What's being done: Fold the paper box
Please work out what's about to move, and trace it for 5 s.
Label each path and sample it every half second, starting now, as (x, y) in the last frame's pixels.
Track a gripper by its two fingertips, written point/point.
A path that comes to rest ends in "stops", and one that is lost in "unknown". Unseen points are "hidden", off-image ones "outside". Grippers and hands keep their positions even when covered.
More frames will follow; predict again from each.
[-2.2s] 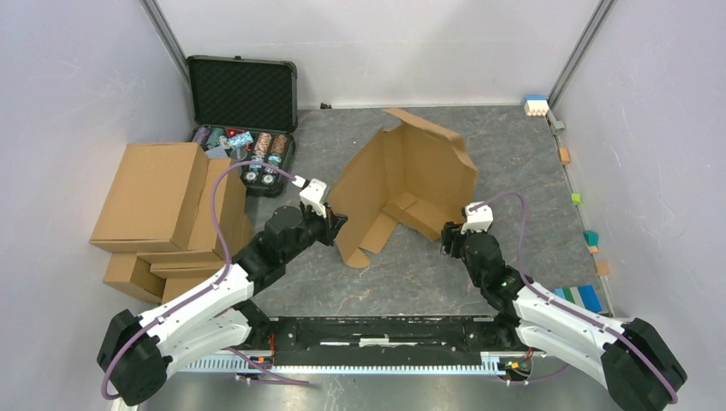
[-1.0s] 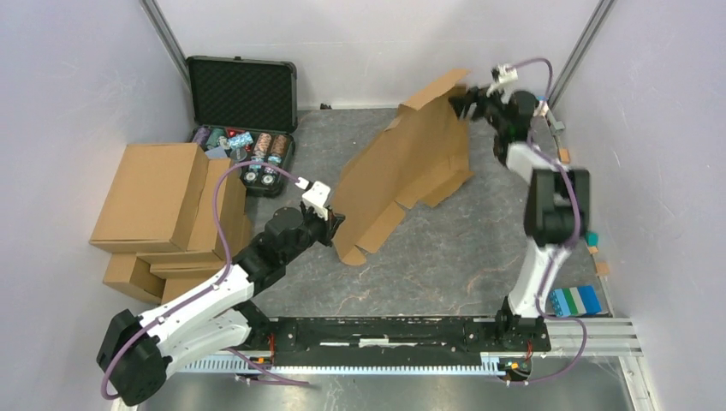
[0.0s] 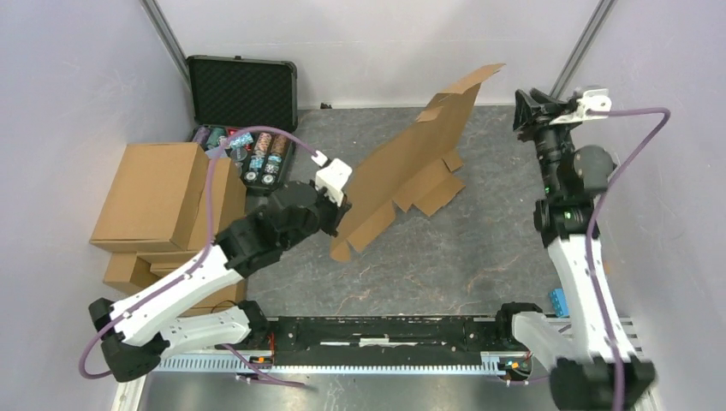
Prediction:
brown cardboard box blank with flaps: (411, 165) (384, 136) (369, 175) (383, 181) (398, 186) (412, 191) (422, 191) stops
robot's left gripper: (349, 202)/(349, 202) (310, 164)/(310, 164) (295, 193)/(295, 193) (283, 195)/(283, 195) (321, 186)/(321, 186) (348, 209)/(348, 209) (354, 216)/(354, 216) (359, 220)/(359, 220) (367, 227)/(367, 227) stops
robot's right gripper: (519, 90)/(533, 89) (490, 144)/(501, 140) (484, 123)/(491, 110) (460, 143)/(463, 129) (457, 146)/(457, 146) (458, 196)/(461, 196) (461, 210)/(475, 209) (457, 218)/(472, 219) (450, 224)/(465, 223) (472, 220)/(472, 220) (473, 219)/(473, 219)

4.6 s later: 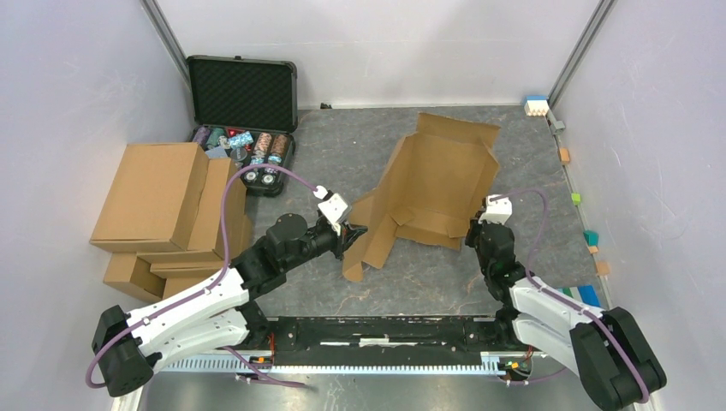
brown cardboard box blank with flaps: (424, 193) (422, 195) (415, 195) (416, 199) (416, 201) (411, 198) (404, 190) (376, 190) (369, 186) stops
robot's left gripper: (367, 227)/(367, 227) (361, 232)/(364, 235) (359, 238)/(359, 238) (367, 244)/(367, 244) (370, 244)/(370, 244) (359, 238)/(362, 240) (342, 234)/(352, 238) (321, 236)/(321, 236) (299, 243)/(319, 241) (297, 256)/(309, 249) (325, 272)/(325, 272)
robot's right gripper: (473, 219)/(473, 219) (471, 222)/(471, 222) (465, 225)/(465, 225) (458, 232)/(458, 232) (452, 232)/(452, 232) (449, 234)/(449, 234) (442, 234)/(442, 234) (426, 229)/(426, 229) (418, 226)/(418, 226) stops

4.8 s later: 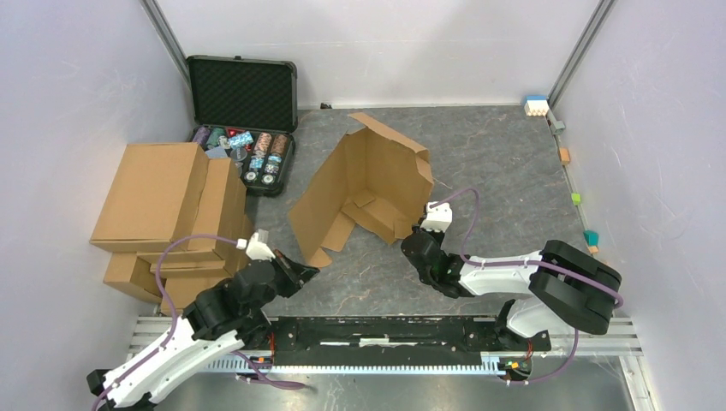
robot's left gripper: (317, 268)/(317, 268) (356, 275)/(356, 275) (357, 259)/(357, 259) (329, 256)/(329, 256) (332, 246)/(332, 246) (350, 266)/(350, 266) (376, 252)/(376, 252) (377, 240)/(377, 240) (384, 234)/(384, 234) (376, 241)/(386, 240) (368, 244)/(383, 240)

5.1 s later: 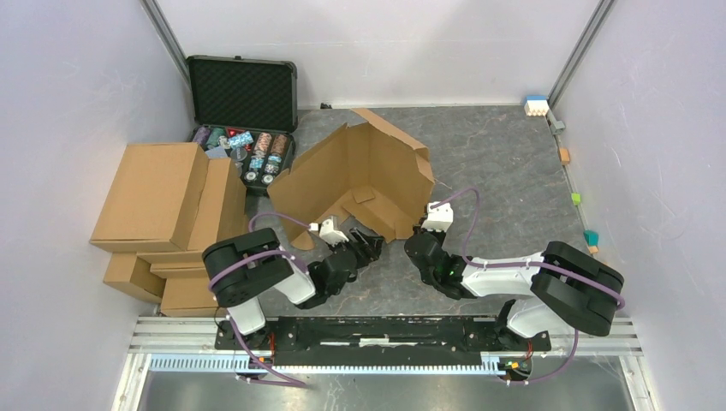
brown cardboard box blank with flaps: (354, 182) (351, 179) (352, 178) (349, 178) (351, 177) (350, 177) (348, 172) (346, 168) (345, 168) (342, 167) (353, 165)
robot's left gripper: (367, 241)/(382, 235) (376, 233)/(380, 231) (380, 231)/(380, 231) (379, 232)/(379, 232) (379, 232)/(379, 232) (379, 233)/(379, 233) (373, 237)/(383, 228) (328, 232)/(351, 227) (256, 171)/(284, 161) (233, 144)/(258, 138) (285, 143)/(286, 143)
robot's right gripper: (420, 224)/(420, 224) (419, 223)/(419, 223) (416, 221)/(420, 221) (405, 220)/(410, 219) (404, 222)/(414, 218) (408, 224)/(421, 217) (417, 210)/(417, 210) (422, 209)/(422, 209) (419, 209)/(419, 209) stops

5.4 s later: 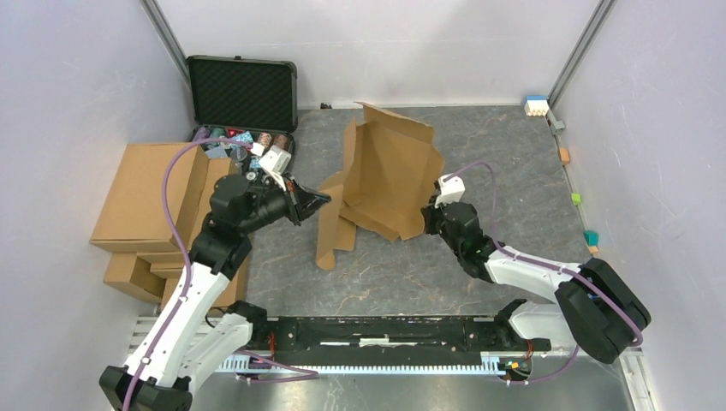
brown cardboard box blank with flaps: (381, 182) (382, 184) (380, 186) (376, 188) (368, 190) (357, 185) (352, 184) (356, 188) (360, 191) stops
robot's left gripper: (329, 196)/(329, 196) (326, 209)/(326, 209) (329, 212)/(329, 212) (333, 219)/(333, 219) (337, 227)/(337, 227) (299, 224)/(321, 228) (304, 216)/(304, 216) (330, 223)/(330, 223) (348, 233)/(348, 233) (344, 231)/(344, 231) (350, 233)/(350, 233)
robot's right gripper: (424, 207)/(424, 207) (424, 209)/(428, 209) (418, 214)/(427, 211) (402, 214)/(412, 211) (399, 208)/(400, 208) (410, 210)/(410, 210) (414, 210)/(414, 210) (410, 210)/(410, 210) (400, 209)/(404, 209) (412, 210)/(413, 209) (395, 217)/(397, 216)

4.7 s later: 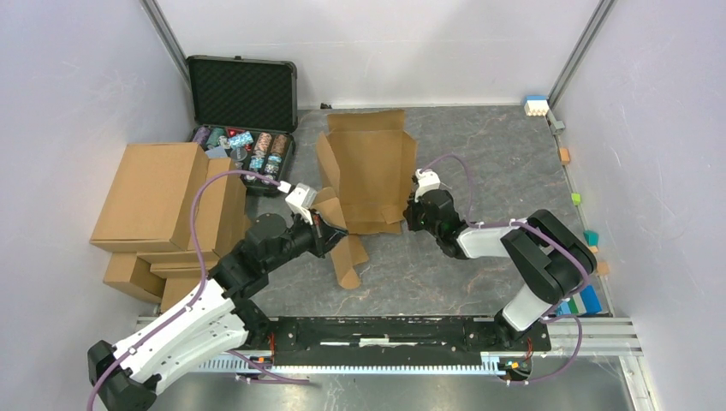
brown cardboard box blank with flaps: (364, 188) (361, 191) (360, 182) (361, 183) (361, 189) (382, 202) (383, 207) (380, 209) stops
robot's left gripper: (348, 231)/(348, 231) (348, 235)/(348, 235) (344, 234)/(344, 234) (344, 235)/(344, 235) (346, 238)/(346, 238) (361, 249)/(361, 249) (365, 253)/(365, 253) (373, 249)/(373, 249) (376, 248)/(376, 248) (377, 258)/(377, 258) (376, 258)/(376, 258)
robot's right gripper: (405, 212)/(405, 212) (396, 217)/(403, 215) (396, 208)/(412, 199) (402, 182)/(424, 171) (397, 189)/(397, 189) (420, 218)/(420, 218) (417, 222)/(417, 222) (414, 228)/(414, 228) (418, 245)/(419, 245) (410, 245)/(413, 243) (403, 241)/(415, 234)

